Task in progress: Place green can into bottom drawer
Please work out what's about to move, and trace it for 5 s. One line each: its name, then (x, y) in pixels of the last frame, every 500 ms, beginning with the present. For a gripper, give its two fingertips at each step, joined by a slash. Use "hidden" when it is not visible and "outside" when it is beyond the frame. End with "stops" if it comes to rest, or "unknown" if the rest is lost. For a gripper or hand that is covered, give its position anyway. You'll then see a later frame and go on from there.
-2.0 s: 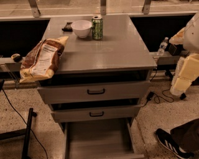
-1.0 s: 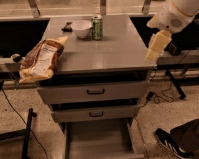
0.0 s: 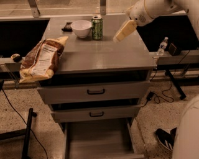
green can: (97, 28) (97, 28) (97, 28) (97, 27) (98, 26) (105, 21) (115, 14) (115, 24) (104, 47) (104, 49) (104, 50)
robot gripper: (115, 41)/(126, 12) (107, 35)/(121, 11) (98, 30)/(117, 9) (92, 25)/(109, 9) (90, 22)/(96, 15) (97, 17)/(103, 10) (107, 9)/(113, 2) (107, 22)/(115, 11) (97, 46)/(104, 33) (97, 48)/(104, 35) (97, 48)/(104, 35)

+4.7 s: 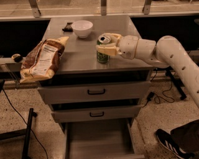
green can: (104, 49) (104, 50) (104, 52) (104, 52) (102, 49) (107, 49) (112, 49) (115, 51) (111, 57) (109, 82) (106, 103)
robot gripper: (96, 48)/(104, 35) (97, 49)/(105, 35) (97, 50)/(105, 37) (97, 51)/(104, 37) (95, 48)/(102, 34) (101, 48)/(107, 33) (106, 48)/(112, 31) (108, 50)/(114, 33) (104, 56)/(111, 40) (103, 82)/(107, 67) (102, 104)/(104, 90)

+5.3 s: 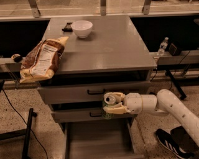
green can: (109, 107) (114, 119) (115, 124) (111, 129) (104, 140) (103, 142) (99, 142) (95, 140) (94, 139) (93, 138) (91, 137)
robot gripper: (104, 109)/(106, 94) (109, 121)/(110, 108) (109, 126)/(111, 114) (106, 132)/(108, 120) (100, 143)/(102, 131) (99, 145)/(99, 133) (96, 145)/(97, 133) (91, 144)/(91, 132) (90, 143)/(90, 132) (89, 142)/(90, 131) (87, 141)/(88, 131)

